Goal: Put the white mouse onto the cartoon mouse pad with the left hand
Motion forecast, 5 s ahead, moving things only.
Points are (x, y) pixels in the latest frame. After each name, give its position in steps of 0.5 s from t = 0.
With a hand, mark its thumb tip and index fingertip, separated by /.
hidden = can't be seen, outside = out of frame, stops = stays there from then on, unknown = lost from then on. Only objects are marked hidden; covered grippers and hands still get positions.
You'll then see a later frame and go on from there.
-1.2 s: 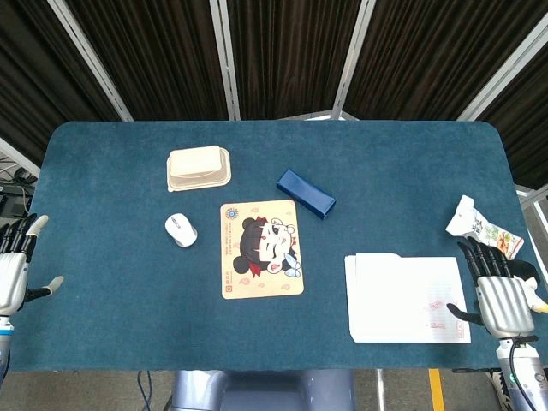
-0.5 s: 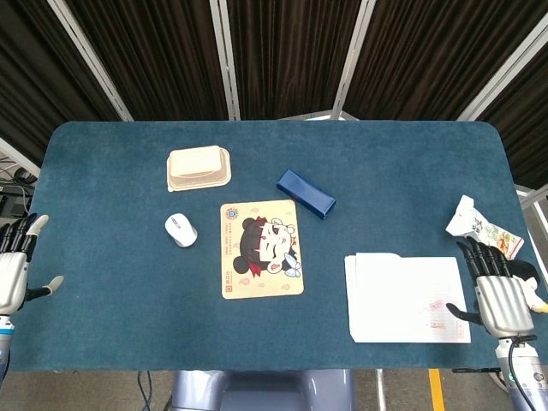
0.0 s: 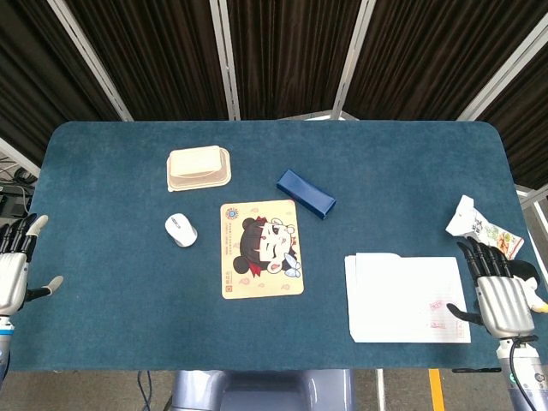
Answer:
white computer mouse: (181, 230) (181, 230) (181, 230) (181, 230) (181, 230) (181, 230) (181, 232) (191, 231) (220, 233) (253, 236) (266, 241)
left robot hand: (61, 279)/(45, 218) (85, 261)/(88, 208) (115, 244)/(131, 200) (146, 236)/(166, 204) (167, 236)/(187, 209) (181, 237)/(200, 212) (180, 239)/(200, 217) (189, 238)/(210, 218) (218, 240)/(241, 223) (252, 243)/(276, 229) (265, 248)/(292, 236)

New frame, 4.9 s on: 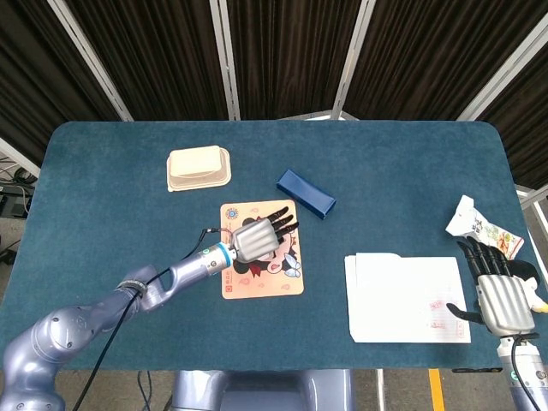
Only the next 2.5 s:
left robot hand: (264, 247)/(290, 236) (271, 249)/(299, 237) (264, 251)/(293, 228) (176, 238)/(205, 196) (100, 249)/(111, 193) (66, 274)/(57, 213)

